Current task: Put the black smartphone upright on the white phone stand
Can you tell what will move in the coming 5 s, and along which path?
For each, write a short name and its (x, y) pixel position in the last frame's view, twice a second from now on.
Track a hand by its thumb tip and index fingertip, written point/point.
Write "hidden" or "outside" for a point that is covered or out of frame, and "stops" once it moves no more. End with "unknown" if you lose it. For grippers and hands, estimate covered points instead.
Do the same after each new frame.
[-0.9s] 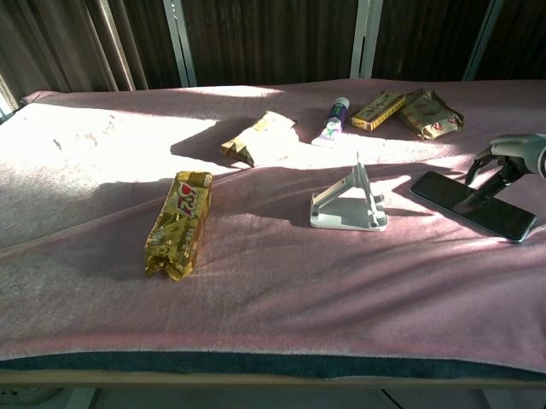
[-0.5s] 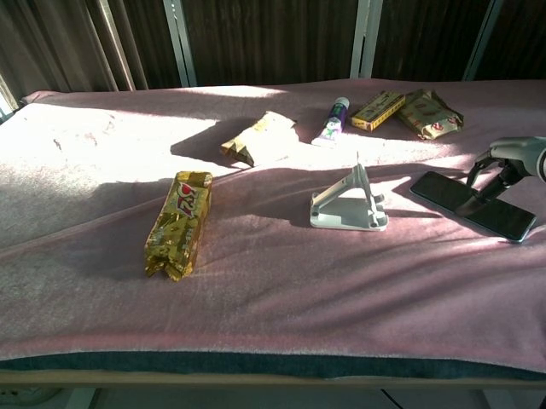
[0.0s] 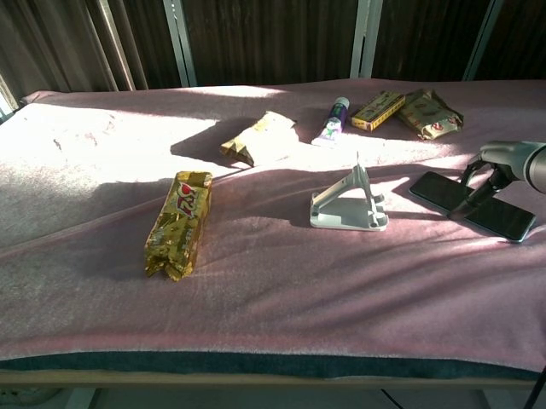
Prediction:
black smartphone: (472, 205) (463, 204) (449, 202) (436, 190) (407, 162) (361, 158) (343, 164) (344, 160) (336, 155) (330, 163) (350, 171)
white phone stand: (351, 200) (351, 200) (351, 200) (351, 200) (351, 200) (349, 200) (339, 199) (330, 202) (330, 202) (325, 205) (335, 209)
five-fingered robot hand: (450, 216)/(462, 191) (440, 212)/(452, 184) (427, 211)/(439, 181) (413, 199)/(427, 168) (392, 175)/(397, 137) (353, 173)/(349, 131) (340, 181)/(336, 139) (343, 176)/(338, 136) (334, 168)/(331, 130) (324, 176)/(322, 137) (325, 182)/(331, 140)

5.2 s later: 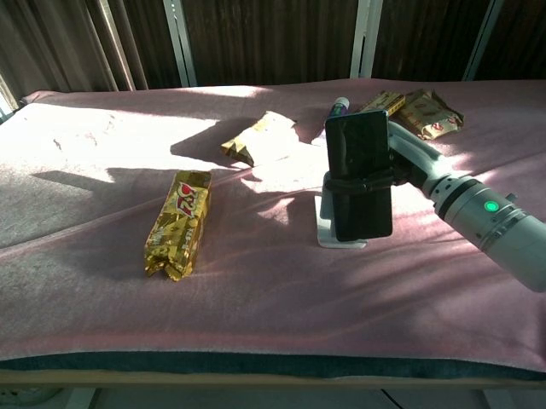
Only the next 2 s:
five-fingered robot hand: (326, 185)/(335, 141) (334, 183)/(330, 140) (340, 178)/(336, 110) (363, 166)/(362, 81) (405, 160)/(397, 66)

